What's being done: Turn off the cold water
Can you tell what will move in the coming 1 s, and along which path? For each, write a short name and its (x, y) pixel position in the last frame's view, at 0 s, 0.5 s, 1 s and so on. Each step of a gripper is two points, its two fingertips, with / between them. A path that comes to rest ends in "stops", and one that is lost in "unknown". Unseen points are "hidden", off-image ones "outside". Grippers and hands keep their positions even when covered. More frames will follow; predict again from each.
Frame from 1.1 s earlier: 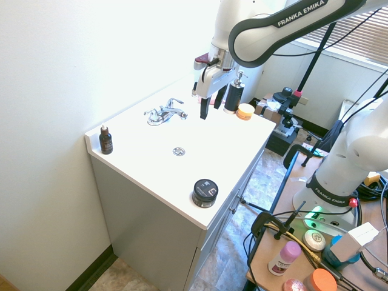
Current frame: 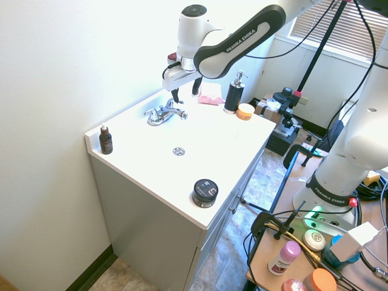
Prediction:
robot gripper: (177, 102)/(194, 94) (185, 106)/(201, 97) (186, 100)/(202, 92)

